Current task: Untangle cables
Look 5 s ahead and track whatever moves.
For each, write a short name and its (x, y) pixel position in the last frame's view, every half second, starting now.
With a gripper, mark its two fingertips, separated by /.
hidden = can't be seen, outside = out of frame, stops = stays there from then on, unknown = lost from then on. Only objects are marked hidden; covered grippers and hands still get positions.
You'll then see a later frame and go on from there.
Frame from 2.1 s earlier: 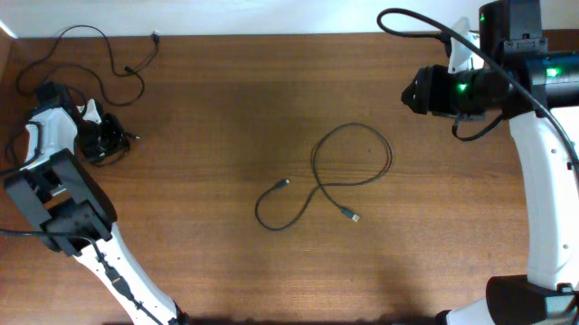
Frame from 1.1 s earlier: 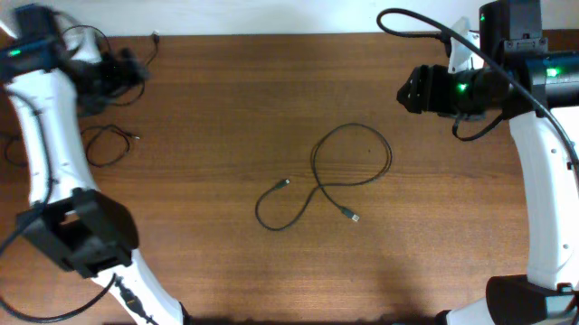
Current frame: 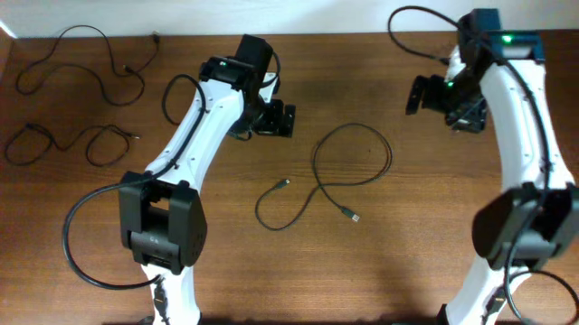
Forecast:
black USB cable: (327, 179) (327, 179) (327, 179) (327, 179) (329, 175) (343, 161) (362, 142) (348, 145) (327, 154) (324, 155) (329, 157)
robot's left gripper: (249, 130)/(291, 131) (217, 126)/(257, 119) (217, 126)/(257, 119) (217, 126)/(257, 119) (217, 126)/(257, 119) (217, 126)/(257, 119) (235, 132)/(273, 120) (294, 116)/(310, 81) (312, 112)/(322, 74) (326, 110)/(332, 82) (328, 103)/(331, 89)
robot's right gripper: (407, 113)/(450, 127) (388, 132)/(417, 139) (386, 136)/(404, 139) (383, 156)/(395, 158) (390, 160)/(390, 160) (412, 105)/(412, 105) (408, 111)/(409, 111) (378, 119)/(378, 119) (336, 125)/(337, 125) stops

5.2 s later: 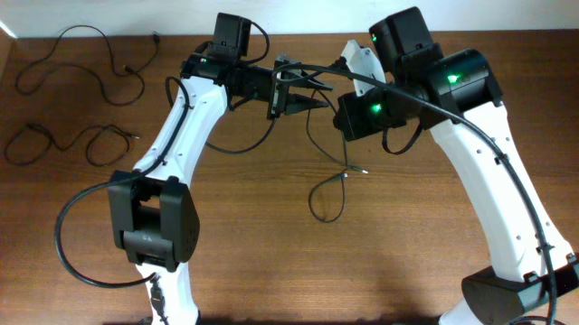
black USB cable: (331, 157) (331, 157) (331, 157) (323, 142) (308, 116) (312, 114) (322, 127) (323, 121) (323, 130) (325, 134) (328, 137)
robot's left gripper: (328, 103)/(331, 89) (329, 98)/(330, 94) (328, 96)/(328, 96) (321, 88)/(321, 88) (301, 66)/(301, 66) (314, 49)/(314, 49) (315, 50)/(315, 50) (316, 45)/(316, 45) (302, 58)/(309, 30) (293, 79)/(315, 51) (324, 66)/(335, 39)
robot's right gripper: (336, 123)/(336, 123) (335, 123)/(335, 123) (313, 132)/(355, 121) (389, 113)/(435, 118) (399, 112)/(444, 118) (353, 112)/(391, 93) (340, 106)/(362, 92) (349, 100)/(351, 99) stops

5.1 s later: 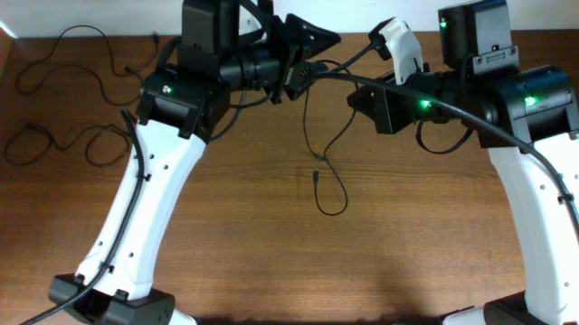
black USB cable: (328, 138) (329, 139) (330, 137) (327, 138) (328, 138) (336, 135) (311, 130) (290, 144) (243, 178) (192, 183) (189, 172)
robot's left gripper: (327, 68)/(338, 40) (348, 79)/(359, 55) (349, 77)/(358, 59) (352, 74)/(357, 64) (353, 72)/(355, 66) (351, 69)/(351, 69) (329, 74)/(329, 74) (309, 115)/(309, 115) (259, 151)/(259, 151) (164, 138)/(164, 138) (117, 138)/(117, 138)
robot's right gripper: (350, 100)/(350, 100) (350, 100)/(351, 100) (355, 94)/(356, 94) (350, 97)/(350, 97) (350, 97)/(350, 97) (340, 103)/(364, 94) (383, 100)/(423, 101) (399, 102)/(442, 106) (399, 102)/(443, 105) stops

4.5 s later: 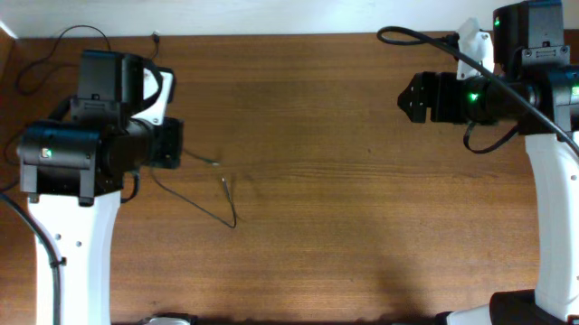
black USB cable: (192, 183) (189, 172) (187, 161) (176, 163) (161, 174) (146, 184) (117, 194) (89, 203) (75, 212) (68, 222) (67, 224)
robot's left gripper: (164, 138)/(164, 138) (117, 138)/(117, 138) (173, 130)/(173, 130) (160, 136)/(160, 136) (142, 153)/(142, 153) (90, 175)/(90, 175) (48, 196)/(48, 196) (13, 201)/(13, 201) outside outside (3, 173)/(42, 157)

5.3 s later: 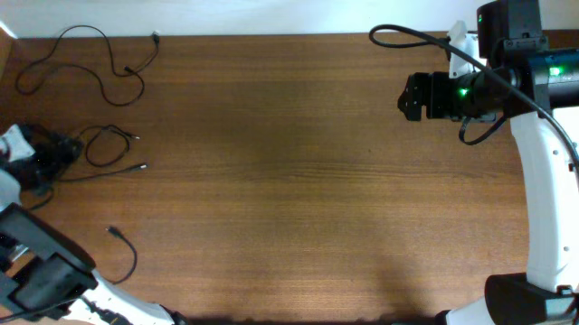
black USB cable: (67, 224) (67, 224) (67, 224) (67, 225) (68, 232) (69, 238) (65, 249) (66, 251) stops
robot's left gripper: (61, 169)/(85, 142) (105, 176)/(129, 145) (102, 184)/(113, 165) (94, 192)/(103, 176) (99, 196)/(99, 196) (106, 214)/(106, 214) (77, 250)/(86, 232) (75, 234)/(87, 211) (41, 259)/(58, 217) (49, 271)/(64, 228) (55, 270)/(68, 236)

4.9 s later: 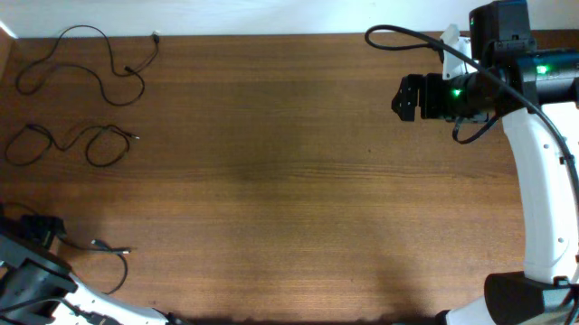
black USB cable: (69, 253) (68, 253) (70, 246) (68, 230) (67, 227) (66, 225) (66, 225) (66, 225) (71, 209) stops
robot's left gripper: (53, 268)/(65, 236) (56, 259)/(62, 243) (62, 240)/(62, 232) (67, 225)/(66, 218) (69, 230)/(61, 190) (46, 262)/(56, 217) (79, 288)/(88, 264) (84, 281)/(88, 272) (103, 252)/(103, 252) (103, 261)/(106, 236) (42, 231)/(49, 199)

